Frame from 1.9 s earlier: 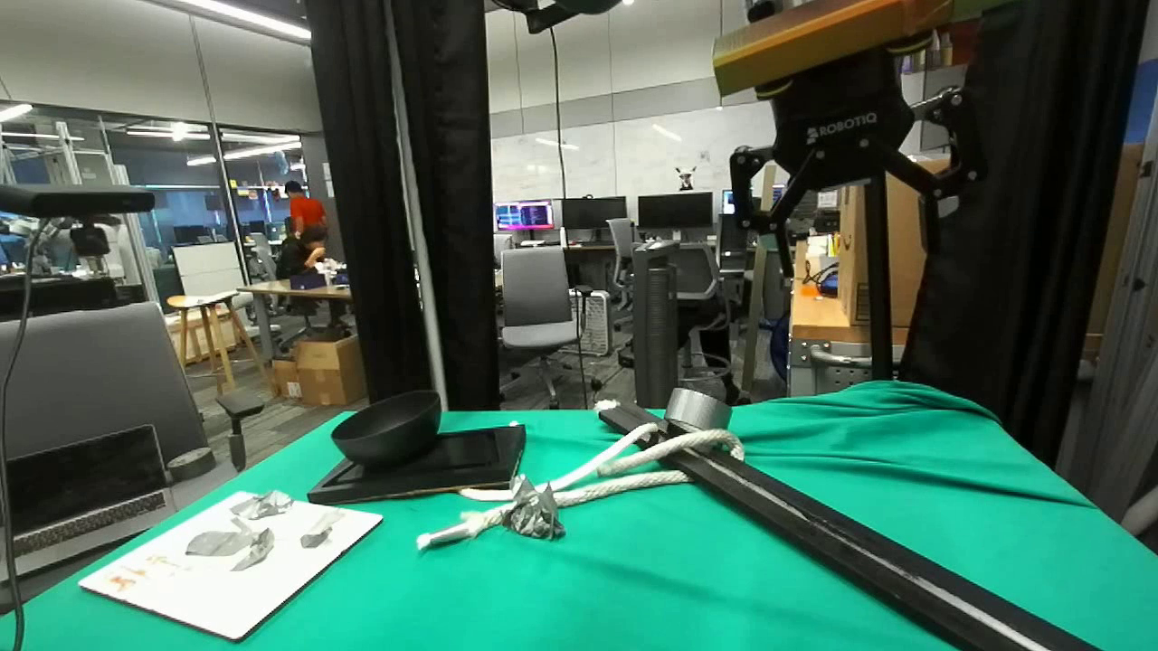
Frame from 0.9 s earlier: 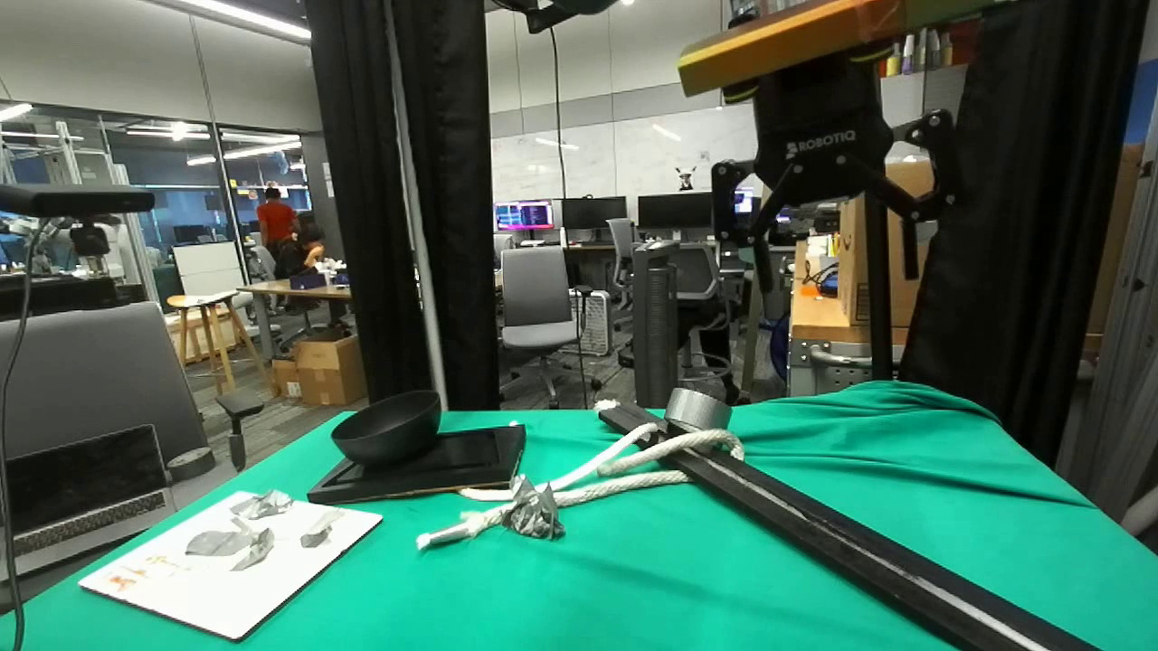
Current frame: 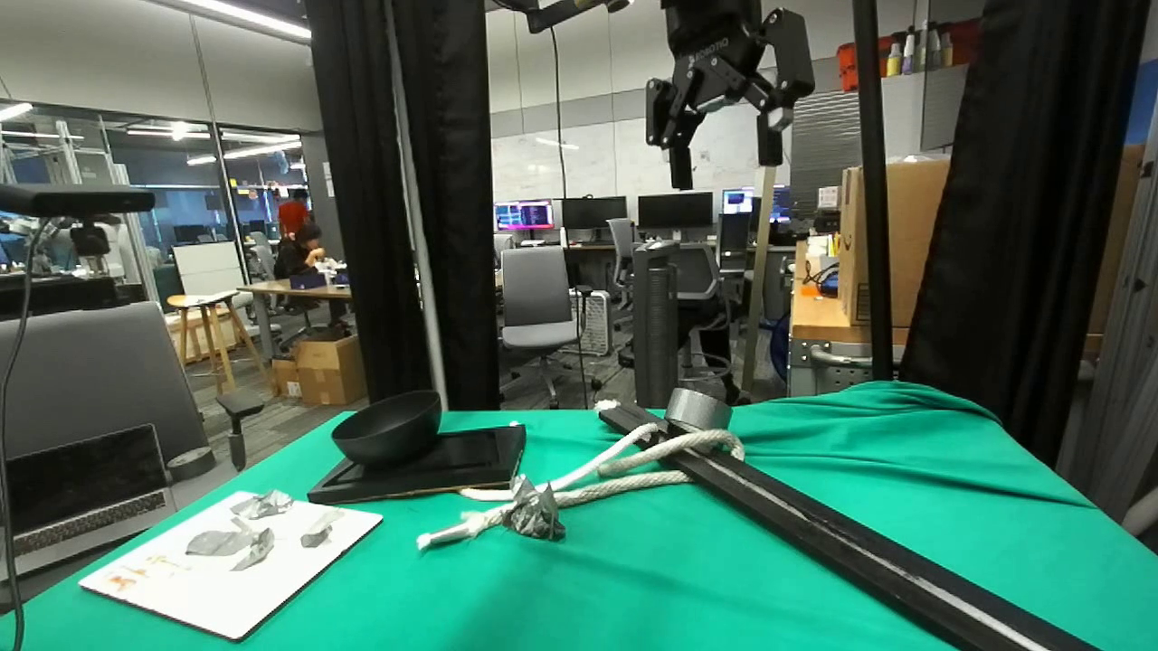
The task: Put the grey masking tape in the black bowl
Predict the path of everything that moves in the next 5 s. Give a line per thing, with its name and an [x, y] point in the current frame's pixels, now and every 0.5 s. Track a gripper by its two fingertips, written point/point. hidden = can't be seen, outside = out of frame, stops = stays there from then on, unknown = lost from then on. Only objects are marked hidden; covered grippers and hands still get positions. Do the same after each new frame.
gripper: [775, 165]/[690, 189] [772, 163]/[715, 184] [723, 211]/[703, 223] [663, 242]/[663, 252] [655, 258]/[660, 263] [667, 274]/[676, 274] [660, 323]/[672, 320] [661, 348]/[679, 347] [669, 366]/[694, 367] [667, 385]/[696, 385] [658, 400]/[688, 399]

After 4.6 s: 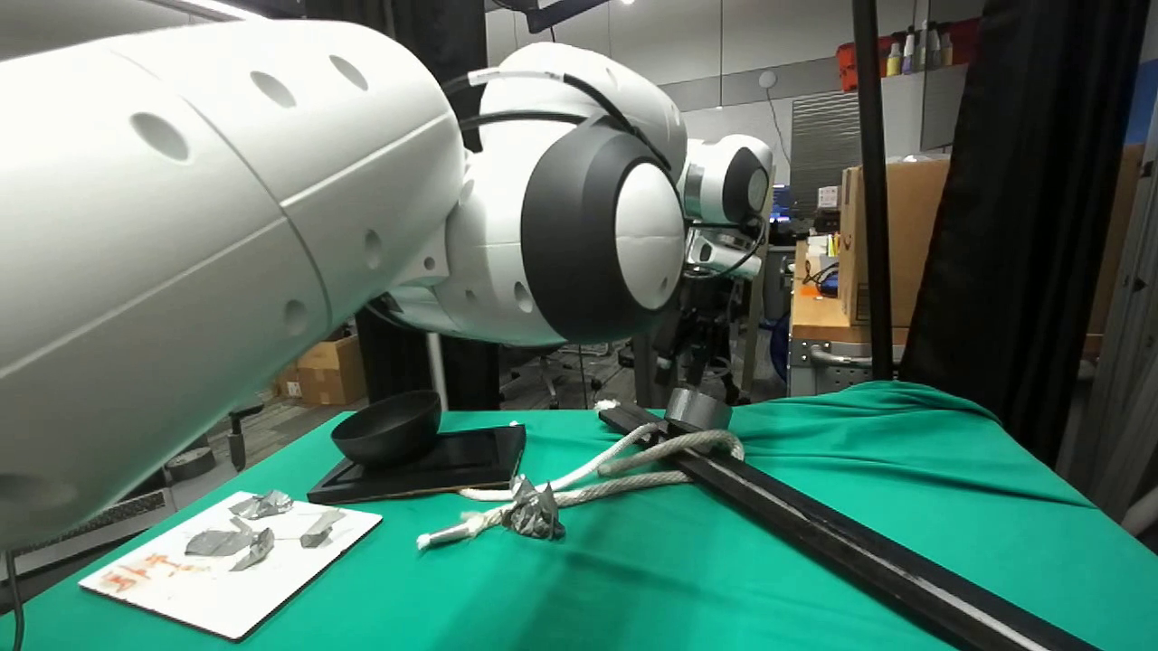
grey tape roll: [698, 411] [695, 416] [697, 416] [689, 420] [682, 411] [679, 344] [647, 284] [590, 258] [554, 254] [529, 237] [514, 231]
gripper: [665, 388]/[694, 387] [657, 403]/[687, 403] [655, 417]/[684, 417] [661, 425]/[676, 424] [669, 425]/[673, 424] [682, 371]/[685, 371] [655, 279]/[655, 280] [602, 258]/[599, 260] [581, 255]/[577, 257] [555, 234]/[549, 236] [548, 225]/[542, 228]

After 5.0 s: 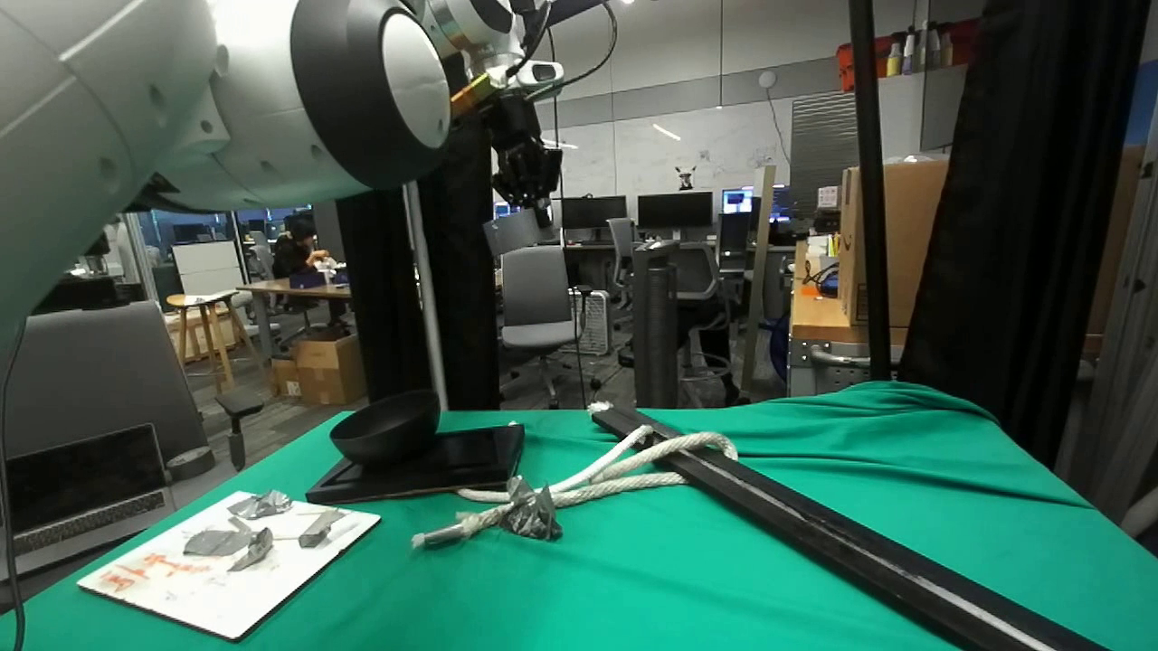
grey tape roll: [514, 231] [461, 244] [409, 256] [370, 271] [383, 298] [396, 324] [394, 333] [390, 338] [385, 344] [385, 378] [385, 413]
gripper: [548, 225]/[542, 228] [501, 237]/[495, 239] [422, 258]/[416, 259] [393, 272]/[387, 271] [410, 305]/[405, 304] [422, 333]/[417, 333] [424, 338]/[419, 338] [418, 346]/[413, 345] [411, 350]/[406, 350] [404, 355]/[396, 356] [410, 357]/[391, 358]

